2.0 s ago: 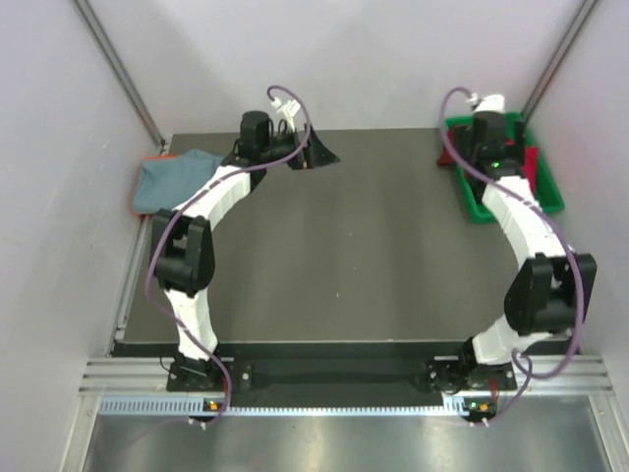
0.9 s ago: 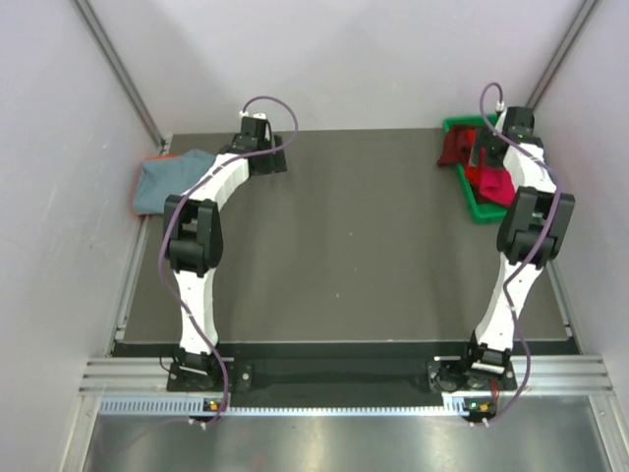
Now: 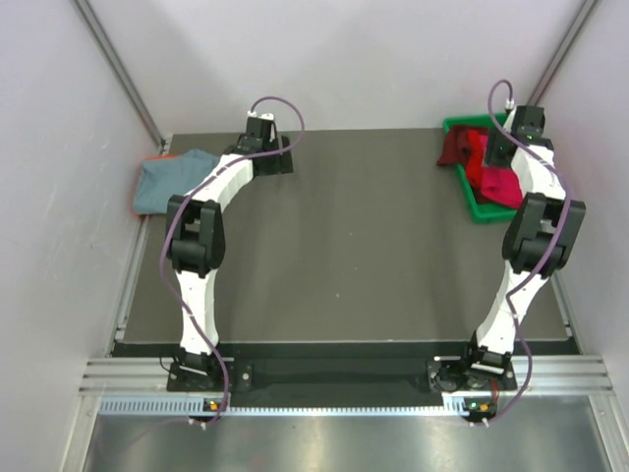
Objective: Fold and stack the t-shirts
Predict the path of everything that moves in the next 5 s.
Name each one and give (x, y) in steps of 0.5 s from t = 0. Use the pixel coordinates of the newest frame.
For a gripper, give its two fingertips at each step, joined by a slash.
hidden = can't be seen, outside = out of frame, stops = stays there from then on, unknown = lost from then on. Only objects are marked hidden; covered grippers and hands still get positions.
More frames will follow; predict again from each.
crimson pink t-shirt: (507, 174) (507, 174) (507, 172) (433, 153) (349, 223) (329, 243) (329, 243) (329, 243) (331, 242) (325, 233) (338, 212)
robot's left gripper: (265, 172)/(289, 169) (265, 173)/(289, 170) (263, 173)/(287, 171) (242, 156)/(271, 155) (215, 157)/(244, 152) (220, 185)/(247, 181) (211, 184)/(240, 180) (206, 185)/(236, 181) (201, 193)/(232, 189) stops
robot's right gripper: (489, 165)/(507, 167) (487, 169)/(494, 170) (491, 168)/(491, 168) (431, 121)/(431, 121) (408, 162)/(435, 155) (321, 216)/(330, 198) (296, 281)/(298, 265) (297, 292)/(299, 278) (301, 273)/(301, 273) (320, 188)/(320, 188) (306, 114)/(306, 114)

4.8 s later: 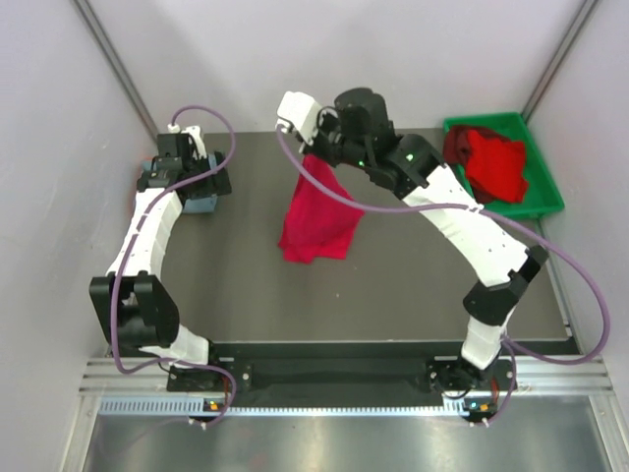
crimson pink t-shirt: (318, 213) (360, 210) (387, 205) (340, 185) (332, 182) (370, 223) (370, 223) (370, 223) (355, 211) (339, 193) (344, 210)
robot's left gripper: (199, 192)/(229, 187) (199, 195)/(230, 190) (199, 197)/(229, 192) (194, 197)/(224, 192) (199, 201)/(229, 195) (237, 208)/(263, 207) (289, 256)/(306, 262) (299, 259)/(308, 261) (290, 240)/(290, 240) (254, 140)/(254, 140) (257, 209)/(257, 209)
robot's right gripper: (312, 139)/(312, 139) (380, 77)/(380, 77) (431, 115)/(431, 115) (314, 94)/(314, 94) (444, 95)/(444, 95) (421, 171)/(421, 171) (419, 168)/(419, 168) (419, 169)/(419, 169) (420, 165)/(420, 165) (450, 75)/(450, 75) (437, 169)/(455, 161)

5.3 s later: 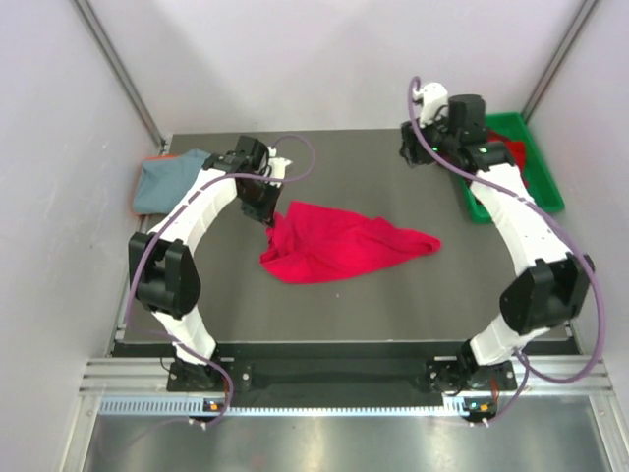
crimson pink t-shirt: (340, 245) (340, 245) (340, 245) (339, 244) (341, 223) (355, 182) (339, 224) stops
robot's left gripper: (272, 226)/(272, 226) (268, 230)/(268, 230) (260, 227)/(260, 227) (258, 222)/(258, 222) (258, 205)/(258, 205) (247, 174)/(247, 174) (248, 175)/(248, 175) (251, 187)/(251, 187) (251, 196)/(251, 196) (254, 200)/(254, 200) (256, 200)/(256, 200)
robot's right gripper: (402, 152)/(420, 143) (344, 194)/(356, 186) (339, 206)/(351, 197) (350, 213)/(350, 213) (358, 166)/(358, 166) (403, 106)/(403, 106) (371, 229)/(381, 222) (362, 166)/(376, 160) (380, 156)/(391, 152) (385, 170)/(394, 167) (384, 165)/(393, 162)

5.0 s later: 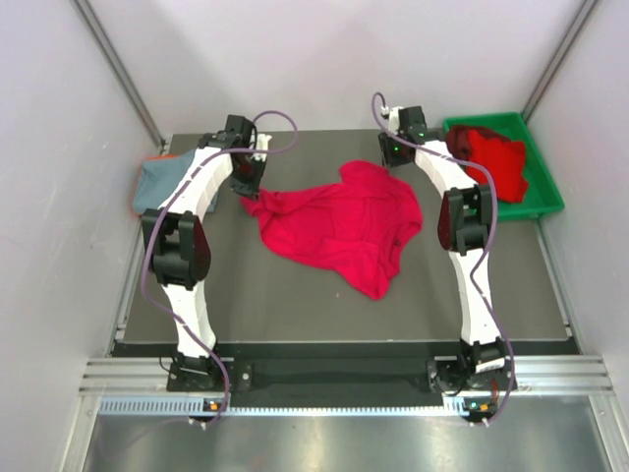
crimson pink t-shirt: (340, 225) (340, 225) (340, 225) (346, 214) (352, 203) (357, 196) (359, 207) stops
robot's left gripper: (257, 200)/(257, 200) (258, 200)/(258, 200) (259, 200)/(259, 200) (253, 178)/(253, 178) (245, 164)/(245, 164) (255, 190)/(255, 190) (266, 217)/(274, 217) (266, 237)/(275, 235) (273, 242)/(282, 241) (279, 234)/(279, 234) (273, 203)/(273, 203)
robot's right gripper: (384, 165)/(393, 162) (382, 174)/(390, 171) (385, 176)/(385, 176) (402, 139)/(402, 139) (417, 110)/(417, 110) (423, 117)/(423, 117) (405, 138)/(405, 138) (398, 141)/(398, 141) (398, 136)/(398, 136) stops

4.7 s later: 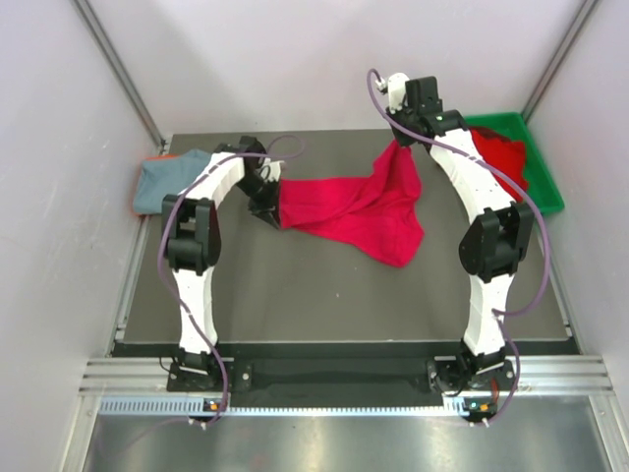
robot's left gripper: (280, 226)/(280, 226) (271, 199)/(271, 199) (273, 210)/(274, 210) (260, 208)/(272, 208) (274, 234)/(284, 235) (275, 232)/(285, 234) (279, 235)/(288, 237) (280, 230)/(289, 232) (280, 236)/(288, 239) (282, 234)/(283, 234) (282, 228)/(282, 228)

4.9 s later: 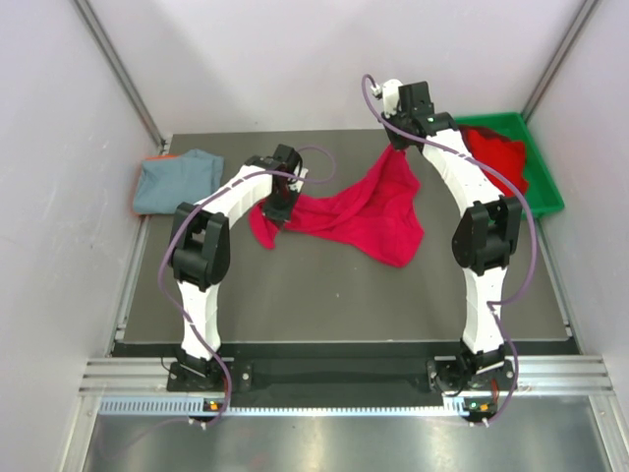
crimson pink t-shirt: (353, 211) (353, 211) (353, 211) (353, 211) (353, 211) (353, 207) (359, 188) (370, 175) (372, 200) (360, 223) (348, 239)
robot's left gripper: (282, 228)/(282, 228) (280, 230)/(285, 232) (281, 233)/(286, 235) (283, 237)/(283, 237) (278, 218)/(278, 218) (260, 173)/(260, 173) (234, 145)/(234, 145) (224, 123)/(224, 123) (183, 112)/(183, 112) (193, 133)/(193, 133) (232, 169)/(232, 169)
robot's right gripper: (395, 141)/(395, 141) (395, 141)/(395, 141) (395, 141)/(395, 141) (394, 142)/(394, 142) (395, 142)/(395, 142) (409, 133)/(409, 133) (455, 93)/(455, 93) (488, 103)/(488, 103) (534, 134)/(534, 134) (521, 115)/(521, 115) (431, 138)/(431, 138)

